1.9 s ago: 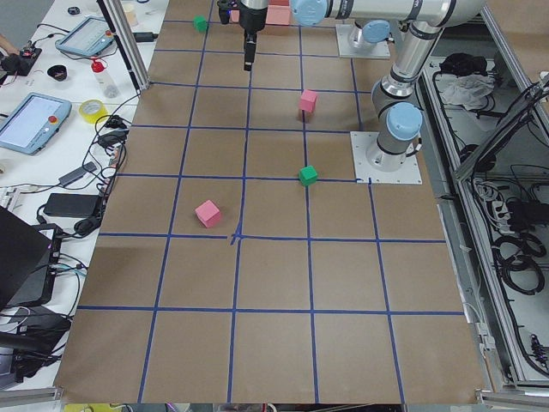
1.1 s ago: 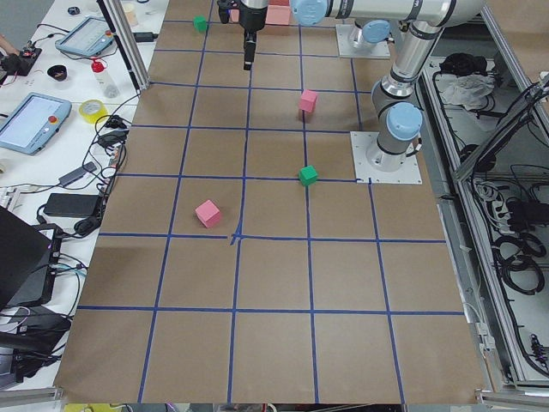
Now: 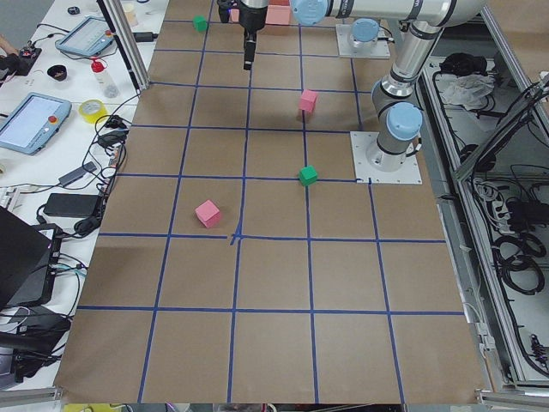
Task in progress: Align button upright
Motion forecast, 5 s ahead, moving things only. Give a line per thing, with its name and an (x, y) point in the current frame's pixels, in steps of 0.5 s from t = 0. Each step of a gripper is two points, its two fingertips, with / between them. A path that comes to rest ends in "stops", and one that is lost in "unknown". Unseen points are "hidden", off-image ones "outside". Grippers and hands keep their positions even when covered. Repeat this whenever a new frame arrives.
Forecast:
robot's right gripper: outside outside (260, 4)/outside (259, 11)/(264, 2) (261, 17)/(265, 8) (262, 17)/(265, 12) (263, 8)/(265, 4) outside outside (238, 25)/(236, 20) (231, 58)/(229, 53)

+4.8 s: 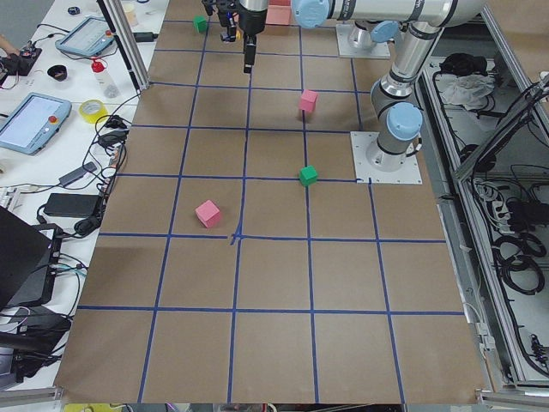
yellow push button: (230, 36) (229, 54) (228, 73) (229, 83) (230, 86) (231, 89) stops
robot's left gripper: (247, 74)/(246, 57) (247, 74)/(246, 57) (247, 74)/(246, 57) (247, 74)/(246, 57) (247, 75)/(246, 58) (237, 91)/(236, 74) (232, 111)/(231, 95) (234, 117)/(233, 100) (237, 105)/(236, 89) (235, 95)/(236, 80) (230, 93)/(232, 78)
robot's right gripper: (232, 46)/(230, 41) (230, 71)/(229, 66) (231, 85)/(230, 79) (231, 90)/(230, 85) (233, 94)/(232, 88) (234, 92)/(232, 81) (241, 65)/(237, 54) (258, 23)/(250, 14) (269, 8)/(259, 1) outside outside

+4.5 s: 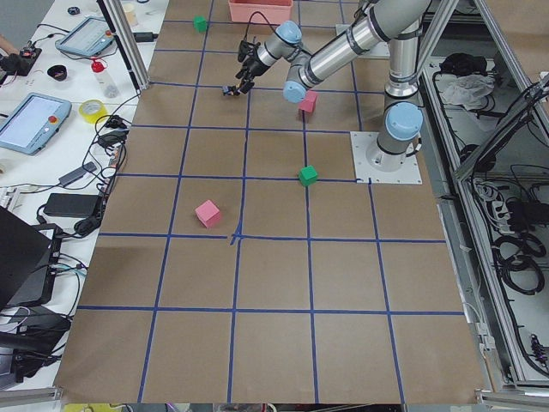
robot's left gripper: (234, 95)/(236, 80) (230, 94)/(232, 78) (233, 91)/(235, 76) (231, 87)/(232, 72) (224, 81)/(225, 65) (223, 83)/(223, 68) (224, 86)/(224, 71) (229, 91)/(230, 77) (233, 93)/(231, 78) stops

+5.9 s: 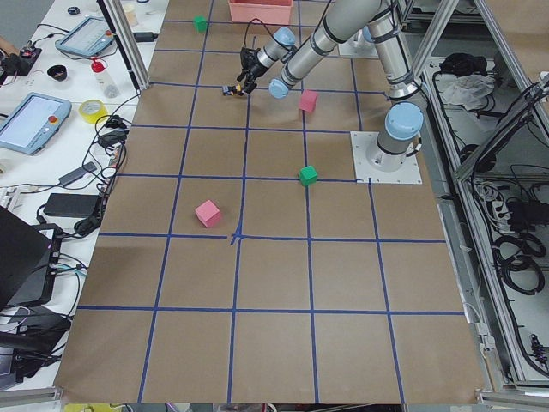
yellow push button: (232, 90) (232, 90) (232, 90) (230, 87) (226, 81) (221, 73) (229, 67) (240, 61) hidden hidden hidden
robot's left gripper: (239, 96)/(237, 83) (238, 97)/(237, 85) (237, 96)/(236, 86) (235, 94)/(234, 86) (231, 86)/(230, 81) (223, 75)/(223, 69) (236, 73)/(234, 65) (246, 60)/(239, 54) (252, 57)/(244, 54) (251, 70)/(242, 68) (252, 77)/(244, 74)

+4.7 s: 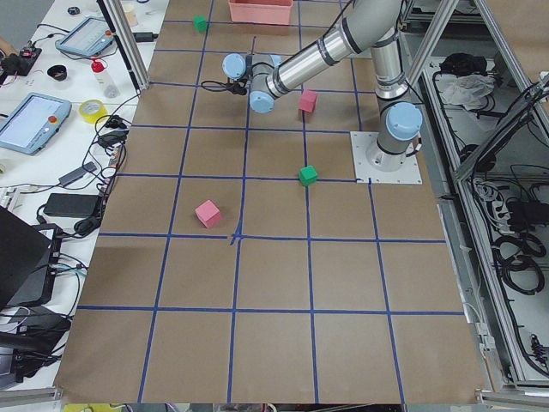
robot's left gripper: (251, 74)/(242, 71) (252, 77)/(244, 75) (252, 79)/(244, 76) (254, 80)/(244, 76) (249, 79)/(232, 67) (237, 90)/(230, 70) (241, 102)/(242, 83) (239, 80)/(240, 61) (242, 66)/(244, 48) (248, 66)/(248, 48) (251, 61)/(251, 44)

